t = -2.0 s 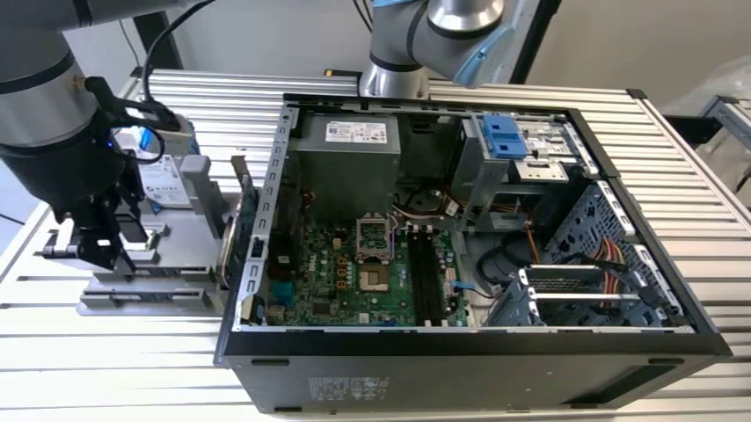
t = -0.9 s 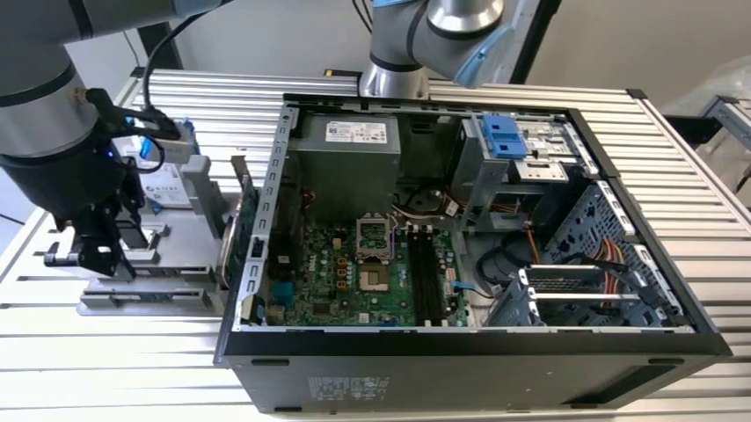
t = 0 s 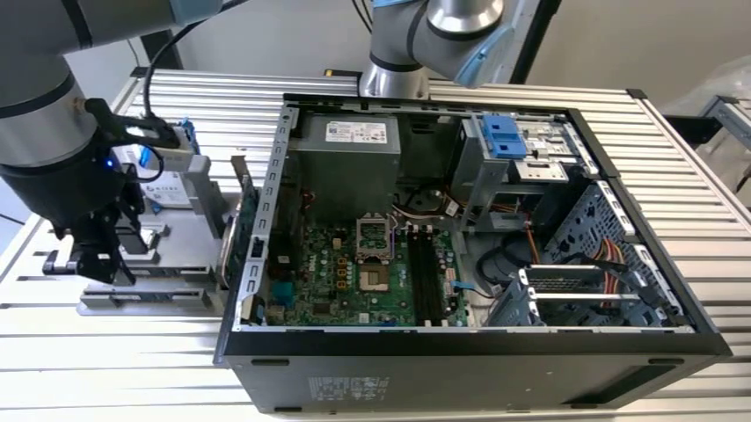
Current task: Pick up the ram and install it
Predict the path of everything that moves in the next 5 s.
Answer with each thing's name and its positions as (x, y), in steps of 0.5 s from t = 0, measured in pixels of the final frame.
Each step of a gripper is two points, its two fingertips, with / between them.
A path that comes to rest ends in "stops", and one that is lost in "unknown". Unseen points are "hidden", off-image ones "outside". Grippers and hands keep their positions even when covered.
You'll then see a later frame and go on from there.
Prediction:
gripper: (140, 231)/(113, 296) (142, 233)/(113, 298) (144, 236)/(116, 301) (145, 240)/(118, 305) (146, 244)/(119, 309) (147, 246)/(120, 312) (148, 249)/(122, 314) (149, 253)/(124, 317) (151, 255)/(126, 320) (153, 258)/(128, 322) (154, 261)/(130, 324)

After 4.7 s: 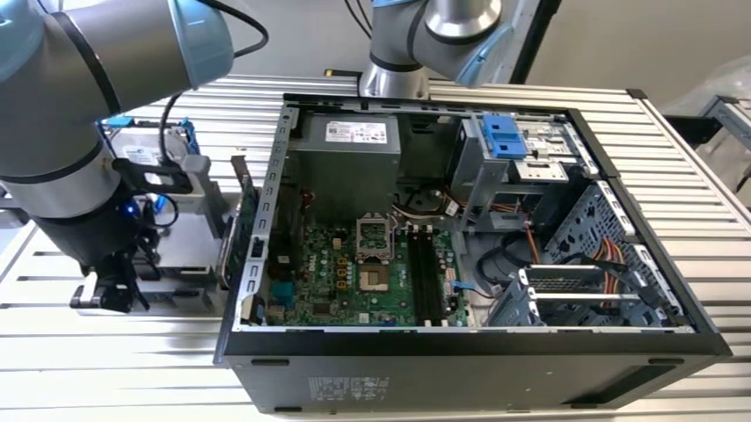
gripper: (153, 259)/(129, 323) (155, 261)/(131, 325) (156, 261)/(133, 323) (158, 263)/(135, 325) (159, 264)/(136, 326) (159, 264)/(136, 327) (159, 264)/(136, 327) (152, 299)/(152, 299) stops

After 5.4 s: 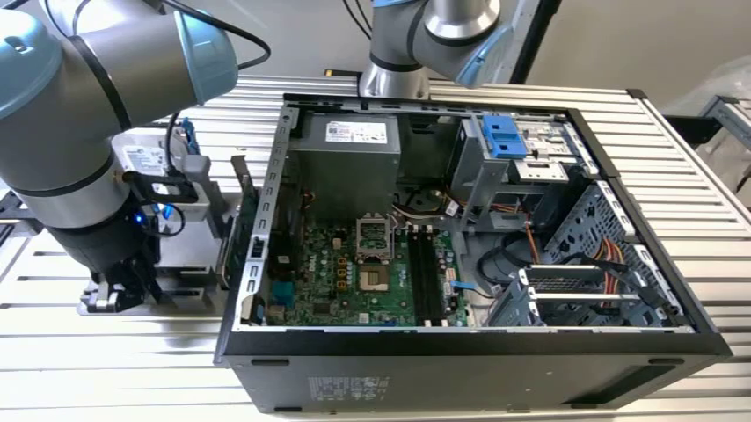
RAM stick: (144, 297) (144, 295) (142, 294) (141, 292) (139, 290) (138, 288) (136, 286) (134, 284) (133, 282) stops
gripper: (152, 299)/(152, 299) (150, 298)/(150, 298) (150, 297)/(150, 297) (149, 296)/(149, 296) (147, 293)/(147, 293) (146, 291)/(146, 291) (144, 290)/(144, 290) (143, 287)/(143, 287) (141, 286)/(141, 286) stops

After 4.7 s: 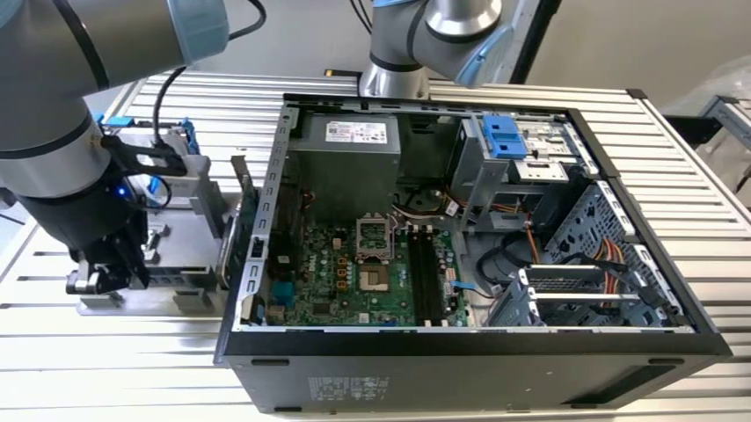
RAM stick: (130, 280) (130, 278) (128, 276) (127, 274) (125, 273) (124, 271) (123, 269) (121, 267) (119, 266) stops
gripper: (139, 283)/(139, 283) (138, 282)/(138, 282) (137, 280)/(137, 280) (135, 279)/(135, 279) (134, 277)/(134, 277) (132, 275)/(132, 275) (130, 273)/(130, 273) (128, 270)/(128, 270) (126, 268)/(126, 268) stops

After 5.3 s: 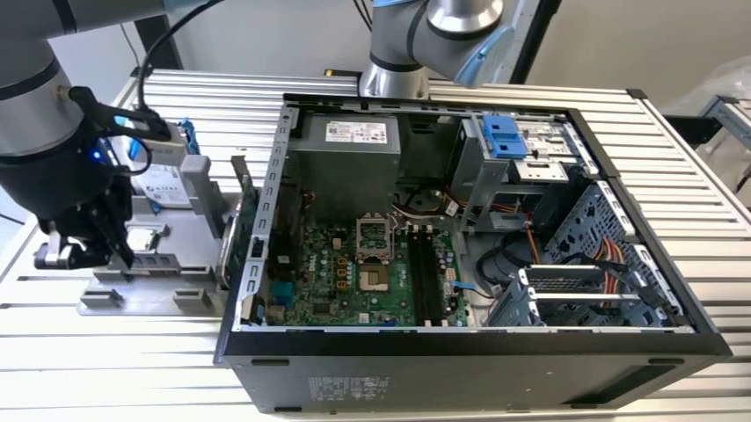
RAM stick: (115, 261) (114, 259) (113, 257) (110, 254) (109, 252) (107, 250) (106, 248) (104, 246) (103, 243) stops
gripper: (123, 263)/(123, 263) (121, 261)/(121, 261) (120, 259)/(120, 259) (118, 257)/(118, 257) (116, 255)/(116, 255) (114, 252)/(114, 252) (113, 250)/(113, 250) (112, 249)/(112, 249) (110, 246)/(110, 246) (108, 244)/(108, 244) (106, 241)/(106, 241)

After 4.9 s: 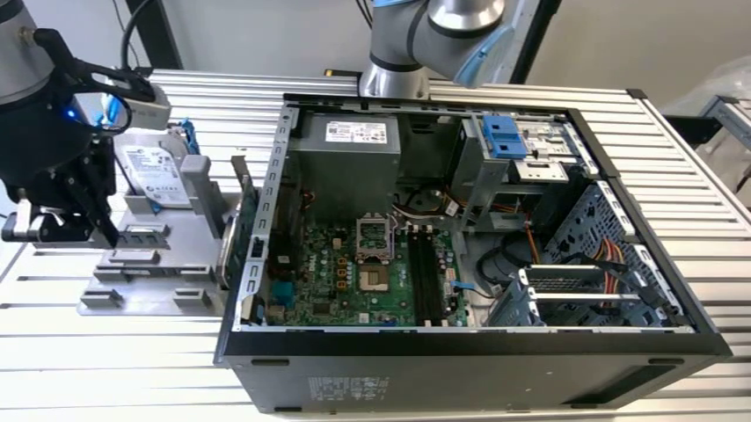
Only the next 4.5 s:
RAM stick: (100, 239) (97, 236) (93, 232) (89, 227) (85, 223) (83, 220) (80, 217) (78, 214) (76, 210) (73, 206)
gripper: (106, 242)/(106, 242) (104, 239)/(104, 239) (102, 236)/(102, 236) (97, 230)/(97, 230) (94, 226)/(94, 226) (91, 222)/(91, 222) (89, 218)/(89, 218) (86, 215)/(86, 215) (84, 212)/(84, 212) (81, 208)/(81, 208)

